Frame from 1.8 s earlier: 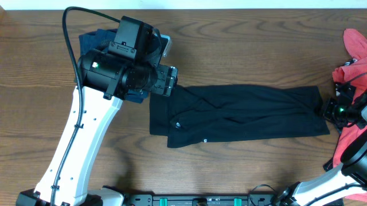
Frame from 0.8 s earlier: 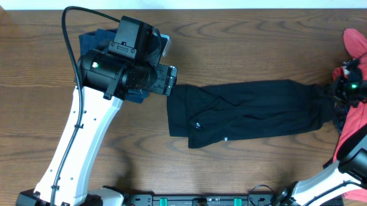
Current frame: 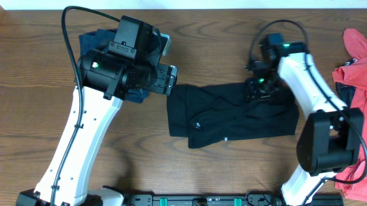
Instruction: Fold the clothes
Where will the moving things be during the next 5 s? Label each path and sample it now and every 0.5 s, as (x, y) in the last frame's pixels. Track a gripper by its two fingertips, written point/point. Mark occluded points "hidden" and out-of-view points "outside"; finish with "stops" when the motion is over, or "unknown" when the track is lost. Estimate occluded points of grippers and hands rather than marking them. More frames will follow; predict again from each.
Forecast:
black shirt with white logo: (232, 112) (231, 112) (230, 112) (229, 112) (229, 112) (229, 112) (229, 112) (229, 112) (229, 112) (229, 112) (241, 114)
robot's left gripper: (150, 74)/(175, 80) (150, 74)/(175, 80) (150, 73)/(175, 80) (151, 73)/(176, 80) (151, 71)/(176, 78) (151, 71)/(176, 79) (151, 72)/(176, 79) (151, 76)/(176, 83) (153, 79)/(181, 86) (172, 108)/(195, 109) (186, 117)/(205, 118)
robot's right gripper: (249, 101)/(259, 100) (263, 93)/(275, 94) (282, 94)/(294, 97) (268, 95)/(268, 95) (233, 97)/(243, 95) (253, 94)/(268, 95) (245, 116)/(245, 116) (240, 116)/(248, 115) (234, 115)/(247, 113) (277, 84)/(294, 88) (279, 84)/(296, 89)

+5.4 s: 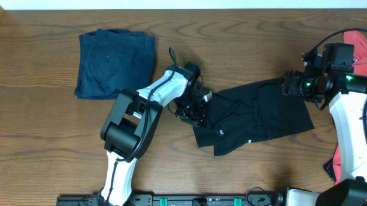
black shirt with white logo: (252, 116) (246, 116) (239, 116) (240, 116) (243, 116) (245, 116) (245, 116) (215, 116) (217, 112) (229, 111) (231, 112)
robot's left gripper: (201, 127)/(206, 128) (178, 121)/(197, 118) (173, 125)/(191, 120) (161, 121)/(178, 115) (183, 126)/(198, 121) (191, 124)/(202, 120) (193, 124)/(193, 124) (167, 116)/(168, 116) (188, 99)/(188, 99) (224, 105)/(225, 105) (236, 103)/(247, 107)

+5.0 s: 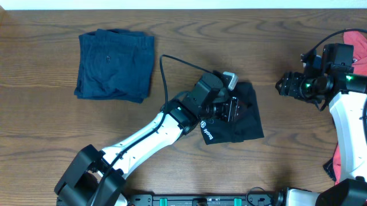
black shirt with white logo: (231, 112) (230, 112) (229, 112) (229, 112) (229, 112) (234, 113) (241, 115) (243, 115) stops
robot's left gripper: (236, 103)/(247, 107) (197, 102)/(212, 105) (185, 104)/(203, 108) (184, 104)/(202, 108) (183, 104)/(202, 108) (181, 105)/(201, 109) (178, 107)/(202, 111) (186, 109)/(211, 113) (201, 114)/(223, 112) (223, 119)/(242, 116) (234, 122)/(236, 121)
robot's right gripper: (278, 85)/(296, 90) (252, 104)/(274, 105) (252, 118)/(252, 118) (265, 118)/(272, 118) (250, 124)/(252, 124) (268, 107)/(268, 107) (270, 113)/(283, 115) (264, 106)/(267, 106) (253, 114)/(253, 114) stops

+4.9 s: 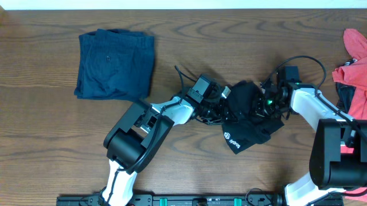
black shirt with white logo: (249, 116) (204, 83) (134, 32) (116, 53) (112, 55) (111, 61) (110, 62) (109, 62) stops
robot's left gripper: (235, 122)/(237, 121) (206, 88)/(208, 88) (112, 25)/(113, 25) (111, 62)/(112, 61) (102, 52)/(103, 50) (100, 79)/(109, 66) (96, 75)/(109, 63) (119, 74)/(135, 74) (116, 75)/(119, 75) (105, 76)/(119, 76) (64, 99)/(104, 96)
robot's right gripper: (250, 114)/(250, 114) (282, 80)/(282, 80) (283, 82)/(283, 82) (282, 84)/(282, 84) (283, 81)/(283, 81) (283, 81)/(283, 81) (283, 81)/(283, 81) (283, 80)/(283, 80) (283, 81)/(283, 81) (282, 81)/(282, 81) (283, 84)/(312, 74)

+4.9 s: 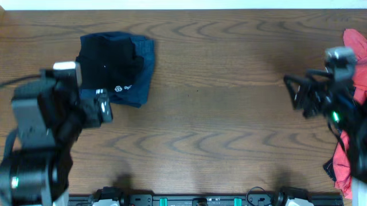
robot's left gripper: (65, 93)/(105, 90) (60, 107)/(102, 103) (60, 107)/(102, 103) (61, 107)/(103, 104) (61, 107)/(103, 104) (61, 107)/(103, 104) (61, 107)/(103, 104) (68, 80)/(109, 79) (86, 108)/(122, 110) (101, 117)/(132, 118) (103, 117)/(134, 119)
robot's right gripper: (286, 76)/(304, 72) (282, 103)/(321, 87) (284, 105)/(323, 90) (259, 125)/(290, 109) (250, 133)/(278, 118) stops

